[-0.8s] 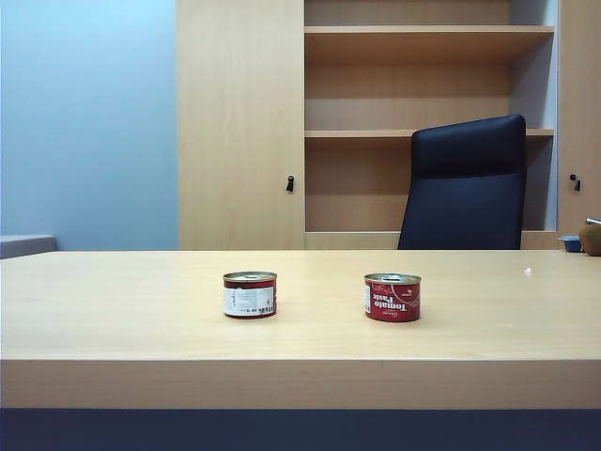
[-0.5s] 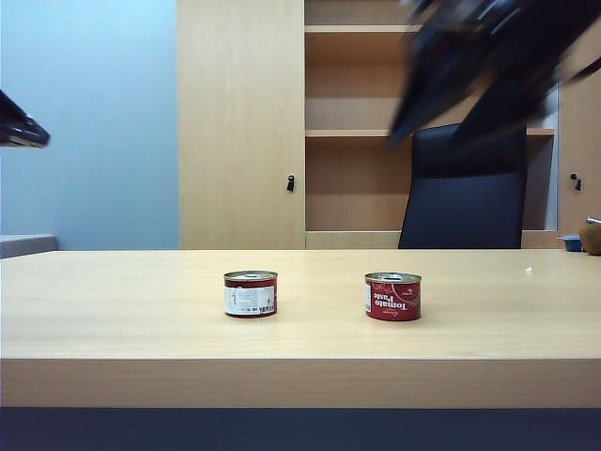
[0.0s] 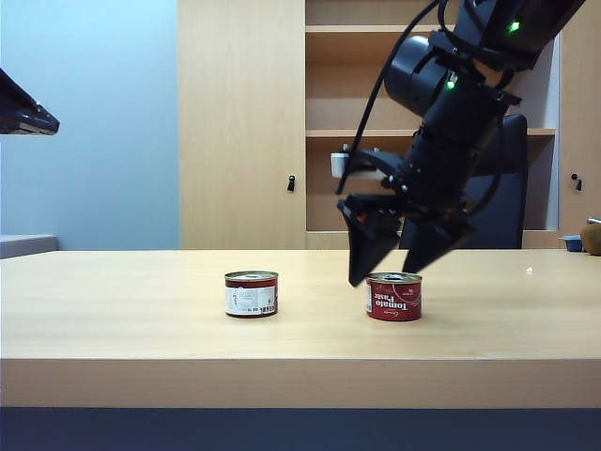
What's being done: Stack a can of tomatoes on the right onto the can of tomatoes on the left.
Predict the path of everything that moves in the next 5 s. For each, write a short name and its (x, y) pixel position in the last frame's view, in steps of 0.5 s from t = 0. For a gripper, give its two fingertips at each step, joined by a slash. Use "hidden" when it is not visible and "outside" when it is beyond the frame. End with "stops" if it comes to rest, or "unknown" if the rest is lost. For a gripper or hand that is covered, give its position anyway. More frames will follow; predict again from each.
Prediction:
red tomato paste can: (393, 297) (386, 291) (262, 253) (256, 257) stops
robot's left gripper: (62, 130)/(62, 130) (62, 130)/(62, 130) (48, 135)/(48, 135) (10, 88)/(10, 88) (1, 82)/(1, 82) outside outside outside outside stops
robot's right gripper: (352, 284)/(403, 276) (358, 287)/(389, 283) (233, 240)/(267, 237) (221, 245)/(264, 242) (246, 79)/(258, 81) outside outside outside outside (583, 106)/(585, 107) outside

